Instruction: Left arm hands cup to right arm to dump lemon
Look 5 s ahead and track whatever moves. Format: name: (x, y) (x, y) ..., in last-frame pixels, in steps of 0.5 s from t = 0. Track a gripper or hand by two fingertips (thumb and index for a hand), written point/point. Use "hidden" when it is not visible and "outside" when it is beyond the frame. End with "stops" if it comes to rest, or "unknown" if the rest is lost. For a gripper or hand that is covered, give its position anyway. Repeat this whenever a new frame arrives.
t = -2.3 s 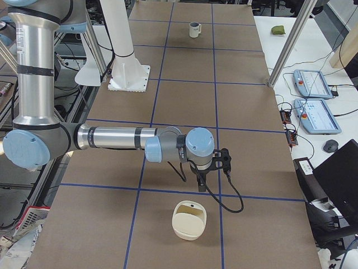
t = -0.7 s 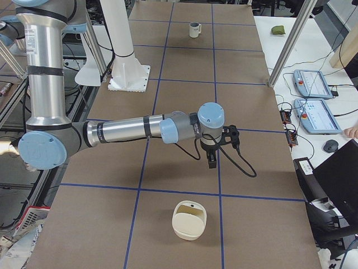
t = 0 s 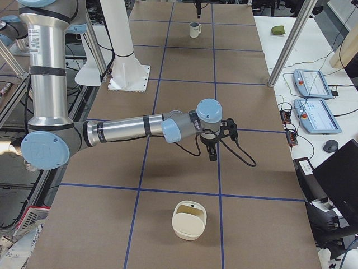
white mug: (195, 30) (195, 30) (194, 30) (194, 30) (199, 29) (210, 26) (221, 25) (228, 31) (228, 38) (228, 45) (228, 51)
robot's left gripper: (198, 14)/(198, 19) (196, 18)/(196, 23) (194, 21)/(194, 26) (194, 25)/(194, 27) (194, 25)/(194, 25) (205, 20)/(205, 20) (219, 21)/(219, 22) (224, 28)/(224, 28) (226, 40)/(227, 40) (230, 44)/(230, 44) (225, 49)/(226, 49)
robot's right gripper: (208, 140)/(212, 157) (209, 137)/(213, 155) (209, 136)/(214, 153) (210, 135)/(215, 152) (210, 133)/(215, 150) (216, 125)/(222, 141) (224, 105)/(233, 119) (226, 79)/(236, 87) (219, 64)/(229, 69) (212, 61)/(220, 64) (208, 57)/(217, 61)

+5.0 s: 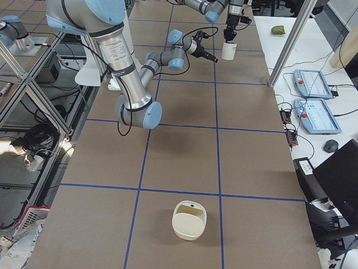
white mug: (229, 51) (225, 53) (222, 53) (220, 54) (218, 54) (216, 54) (214, 54) (213, 54) (212, 54) (212, 53) (213, 58)
robot's left gripper: (226, 49)/(226, 49) (222, 50)/(222, 51) (219, 50)/(220, 50) (217, 51)/(218, 51) (215, 51)/(215, 51) (214, 51)/(214, 52) (212, 51)/(212, 52) (211, 51)/(211, 51) (210, 51)/(210, 51) (208, 50)/(208, 50) (208, 47)/(211, 48)

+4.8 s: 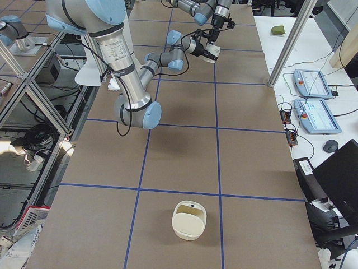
white mug: (212, 53) (214, 67) (215, 81) (217, 95) (210, 116) (203, 136) (196, 156) (192, 174) (194, 183) stops
yellow lemon: hidden hidden hidden hidden hidden hidden (194, 158) (191, 173) hidden hidden hidden
robot's left gripper: (207, 49)/(209, 50) (214, 41)/(218, 42) (223, 37)/(228, 38) (231, 36)/(235, 40) (229, 30)/(228, 36) (224, 26)/(223, 32) stops
robot's right gripper: (210, 55)/(217, 59) (211, 59)/(218, 63) (215, 72)/(219, 80) (214, 96)/(218, 106) (205, 113)/(210, 126) (200, 129)/(204, 146) (193, 149)/(194, 167) (191, 163)/(188, 181) (197, 170)/(190, 186) (200, 174)/(190, 185) (204, 177)/(192, 182)

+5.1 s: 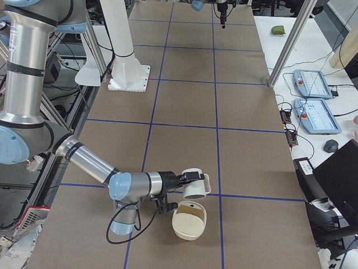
white mug: (195, 184) (196, 186) (197, 188) (197, 189) (195, 189) (194, 189) (195, 182) (197, 177) (199, 174) (209, 166) (232, 150)
human hand: (356, 124)/(354, 120) (356, 124)/(353, 121) (355, 124)/(352, 121) (355, 126)/(351, 122) (353, 128)/(350, 123) (352, 130)/(350, 124) (352, 130)/(349, 124) (352, 130)/(350, 124) (353, 129)/(351, 123) stops
robot's right gripper: (204, 177)/(192, 182) (209, 177)/(196, 178) (211, 182)/(197, 179) (204, 191)/(191, 185) (202, 192)/(190, 185) (205, 185)/(192, 181) (206, 173)/(194, 178) (200, 165)/(192, 179) (197, 159)/(196, 178) (204, 158)/(207, 178) (225, 148)/(232, 166)

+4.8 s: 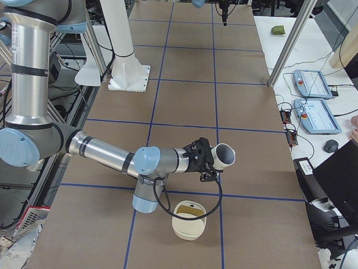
white mug: (223, 156) (247, 140) (254, 116) (251, 85) (237, 72) (222, 60) (216, 54) (214, 53) stops
robot's left gripper: (226, 20)/(225, 27) (224, 20)/(223, 27) (223, 22)/(222, 28) (221, 26)/(224, 30) (221, 29)/(225, 32) (219, 30)/(226, 31) (216, 33)/(222, 34) (212, 38)/(216, 39) (210, 41)/(215, 42) (210, 44)/(214, 46) (208, 47)/(211, 48)
robot's right gripper: (216, 151)/(222, 170) (241, 141)/(251, 156) (254, 115)/(265, 122) (247, 88)/(256, 92) (234, 72)/(242, 75) (221, 61)/(227, 63) (214, 57)/(219, 58) stops

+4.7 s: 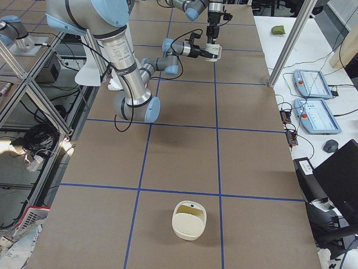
white mug: (213, 53) (212, 53) (212, 53) (212, 53) (212, 52) (213, 50) (213, 49) (222, 41) (227, 35) (231, 29) (233, 24)
robot's left gripper: (209, 46)/(213, 47) (208, 48)/(211, 49) (208, 49)/(210, 50) (208, 49)/(210, 50) (208, 50)/(209, 50) (208, 50)/(208, 50) (210, 47)/(210, 47) (219, 39)/(219, 39) (229, 34)/(229, 35) (232, 31)/(233, 31) (231, 20)/(232, 20)
robot's right gripper: (212, 55)/(217, 57) (212, 55)/(217, 57) (212, 55)/(217, 57) (212, 55)/(217, 57) (212, 55)/(217, 57) (211, 55)/(217, 57) (211, 55)/(217, 58) (210, 56)/(216, 59) (212, 52)/(218, 56) (228, 57)/(234, 64) (240, 68)/(247, 78)

